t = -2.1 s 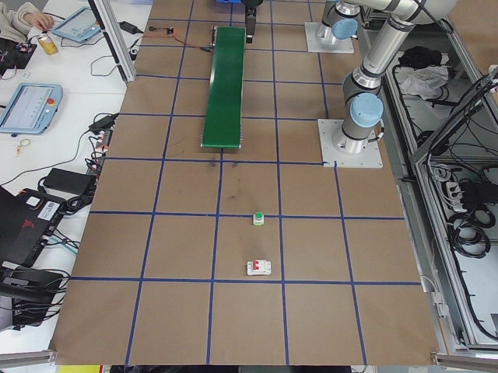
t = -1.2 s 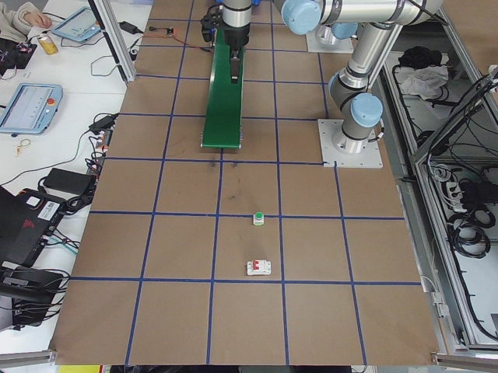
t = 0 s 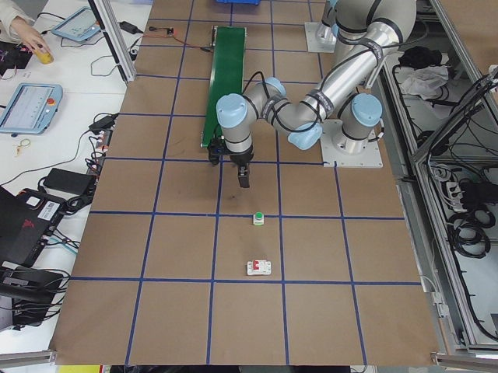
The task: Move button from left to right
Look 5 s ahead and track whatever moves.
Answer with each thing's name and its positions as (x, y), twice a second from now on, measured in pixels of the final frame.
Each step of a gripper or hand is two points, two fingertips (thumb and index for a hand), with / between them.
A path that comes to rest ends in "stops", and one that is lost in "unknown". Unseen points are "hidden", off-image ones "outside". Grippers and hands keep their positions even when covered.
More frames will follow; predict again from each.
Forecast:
green push button with white base: (258, 218) (258, 218) (258, 218) (258, 218) (258, 218) (258, 218) (252, 200) (238, 158) (229, 136) (224, 134) (219, 131)
yellow drink can: (42, 53) (34, 60) (25, 66) (19, 71) stops
right gripper: (244, 187)/(244, 178) (248, 203)/(248, 193) (251, 218)/(251, 208) (254, 229)/(254, 219) (256, 230)/(256, 220) (256, 228)/(256, 220) (250, 207)/(250, 202) (238, 165)/(238, 160) (229, 143)/(229, 138) (224, 140)/(224, 135) (219, 138)/(219, 133)
person's hand: (33, 50)/(43, 54) (24, 54)/(34, 60) (15, 58)/(26, 66) (11, 58)/(22, 67) (15, 51)/(28, 56) (33, 37)/(42, 38) (45, 28)/(52, 26) (43, 27)/(50, 26) (39, 27)/(46, 26) (35, 28)/(42, 26) (31, 28)/(38, 25)

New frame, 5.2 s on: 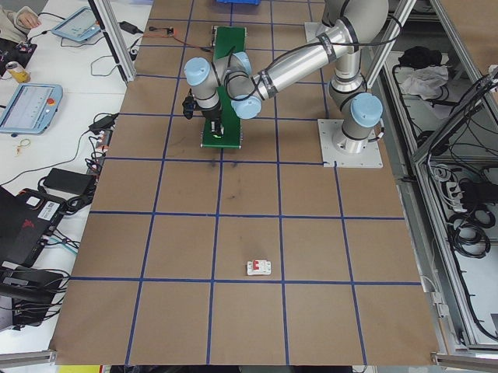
green push button with white base: (217, 131) (218, 125) (219, 119) (219, 111) (220, 101) (221, 92) (222, 84) (222, 77) (223, 70) (224, 63) (225, 56)
right gripper: (217, 137)/(217, 132) (218, 125)/(218, 120) (219, 114)/(219, 107) (230, 98)/(230, 91) (239, 85)/(239, 78) (243, 81)/(243, 75) stops

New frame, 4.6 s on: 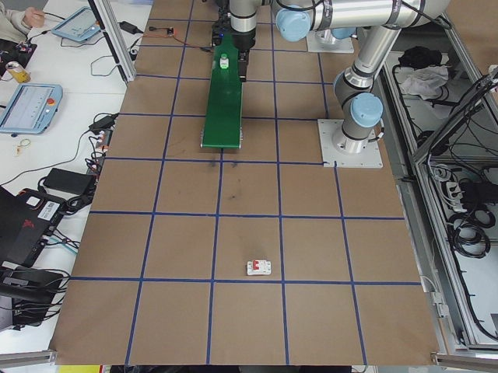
left gripper: (223, 27)/(223, 22) (223, 28)/(223, 23) (223, 31)/(223, 26) (224, 35)/(224, 30) (225, 40)/(225, 35) outside outside outside outside outside outside

